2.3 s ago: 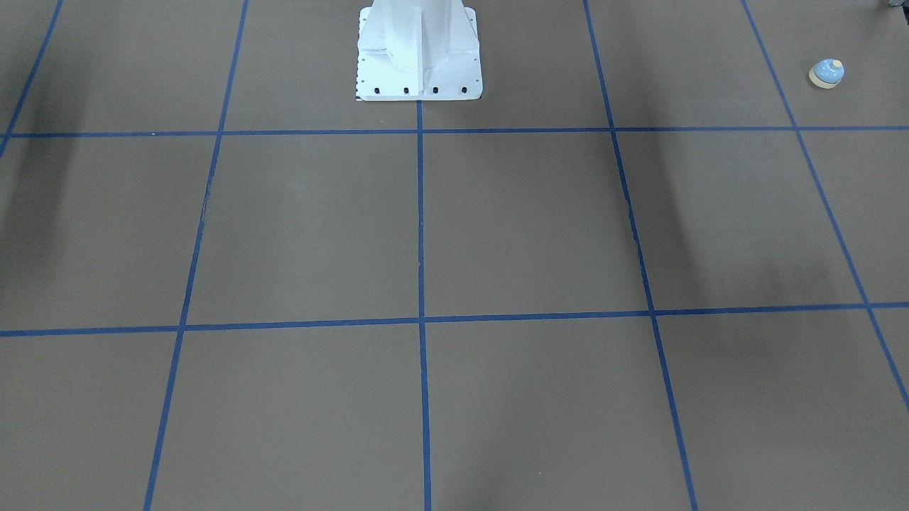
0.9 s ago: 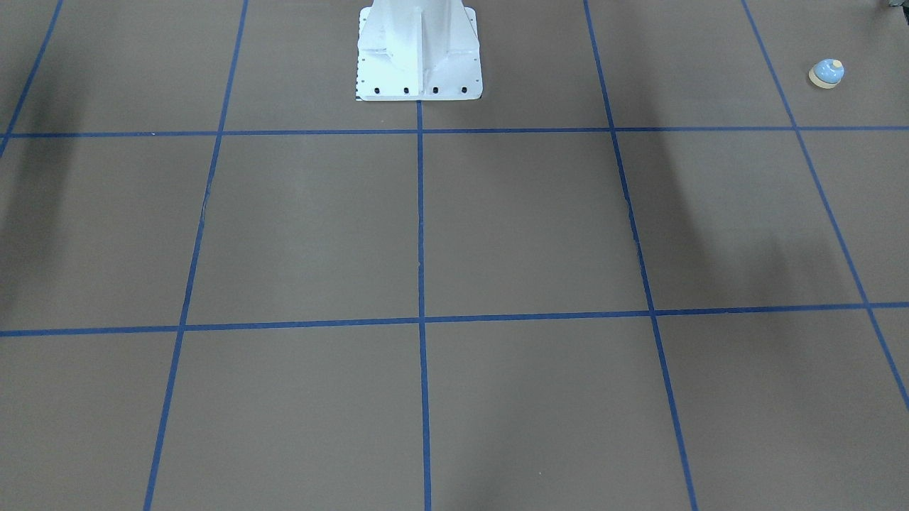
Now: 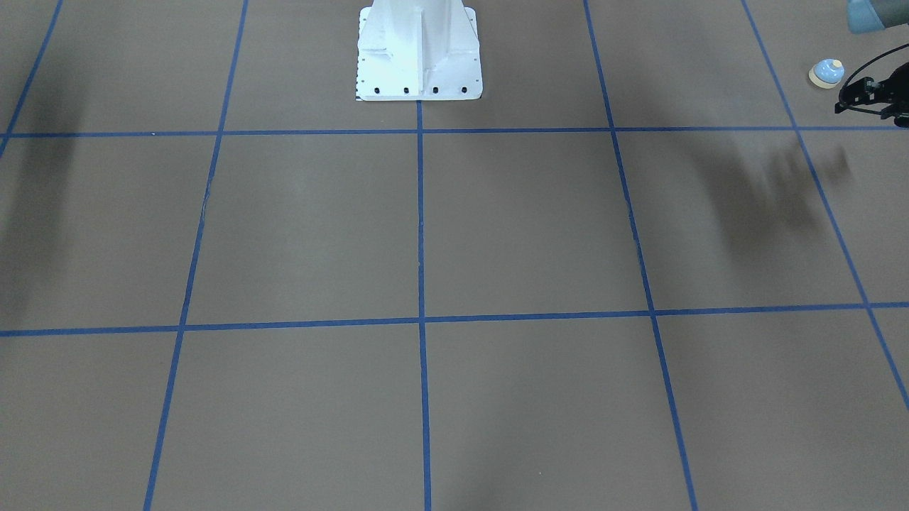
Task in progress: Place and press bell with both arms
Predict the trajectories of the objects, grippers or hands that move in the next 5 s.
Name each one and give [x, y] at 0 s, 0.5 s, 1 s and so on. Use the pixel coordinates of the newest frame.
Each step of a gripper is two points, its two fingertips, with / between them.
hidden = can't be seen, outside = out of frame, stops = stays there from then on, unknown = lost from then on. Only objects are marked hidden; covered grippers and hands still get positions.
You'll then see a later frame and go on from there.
robot's left gripper: [882, 115]/[839, 110] [877, 83]/[837, 78] [871, 74]/[833, 69] [865, 75]/[828, 69] [857, 87]/[820, 80] [852, 89]/[815, 81] [853, 84]/[816, 75] [853, 81]/[816, 73] stops

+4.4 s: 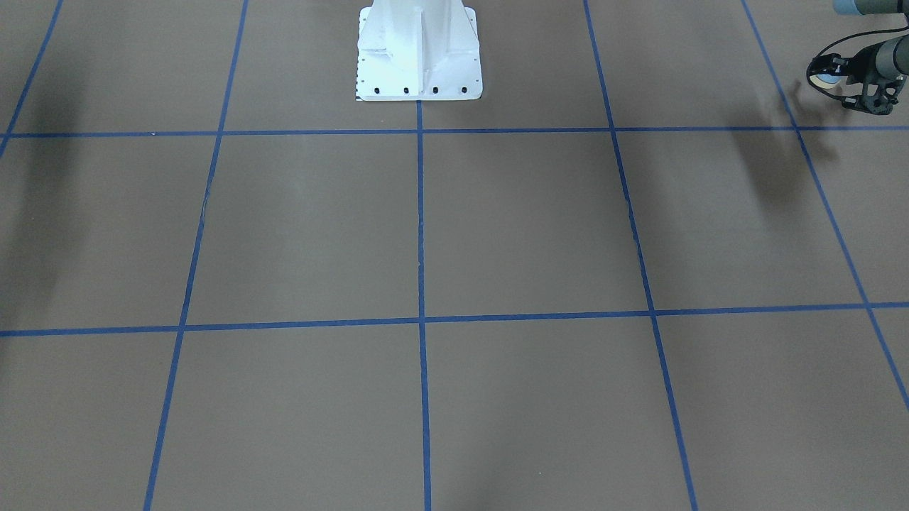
small blue bell with cream base: [827, 74] [827, 74] [827, 74] [819, 71] [807, 66] [794, 61] [743, 93] [645, 135] [539, 178] hidden hidden
robot's left gripper: [848, 80]/[812, 71] [848, 78]/[812, 70] [847, 78]/[813, 70] [839, 78]/[814, 72] [829, 73]/[805, 66] [808, 65]/[784, 57] [759, 93]/[732, 85] [686, 144]/[653, 138] [561, 184]/[527, 183] [468, 207]/[433, 210] [442, 210]/[409, 212]

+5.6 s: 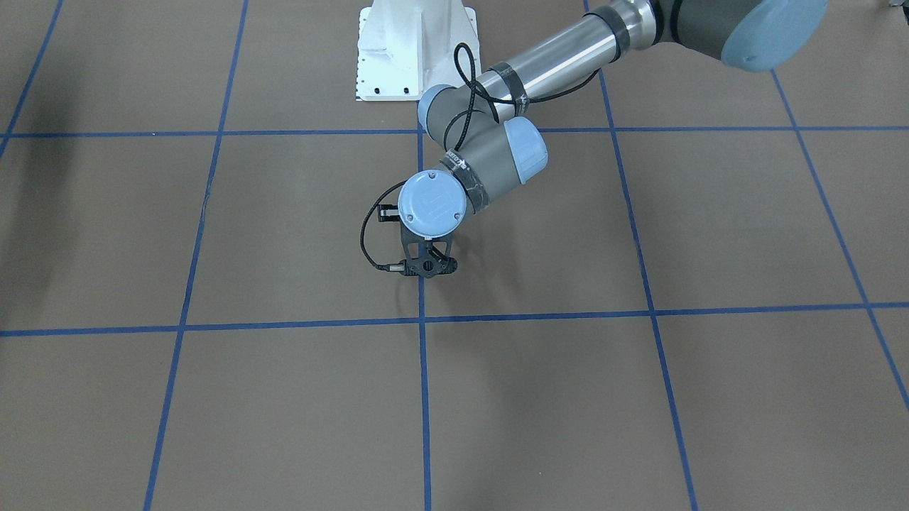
robot's left gripper: [440, 213]/[403, 214] [449, 221]/[400, 222] [522, 209]/[469, 210] [637, 182]/[586, 177] [742, 181]/[690, 172] [791, 175]/[737, 168] [803, 171]/[748, 165] [807, 171]/[752, 165] [807, 171]/[752, 166] [810, 171]/[755, 164] [859, 161]/[802, 151]
robot's right gripper: outside outside [27, 217]/outside [225, 216]/[176, 222] [359, 199]/[346, 199] [405, 207]/[405, 207] [419, 210]/[419, 210] [420, 218]/[420, 218] [420, 216]/[420, 216] [341, 205]/[341, 205] [160, 208]/[160, 208]

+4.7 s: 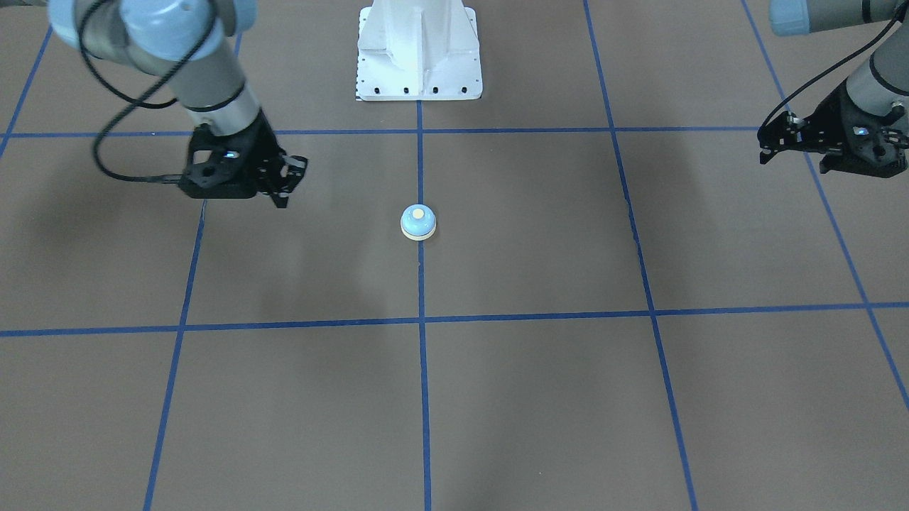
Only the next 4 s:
robot's left gripper: [821, 169]/[765, 160] [891, 154]/[834, 143] outside outside outside outside outside stops
robot's right gripper: [281, 206]/[281, 206] [66, 209]/[66, 209] outside outside outside outside outside outside outside

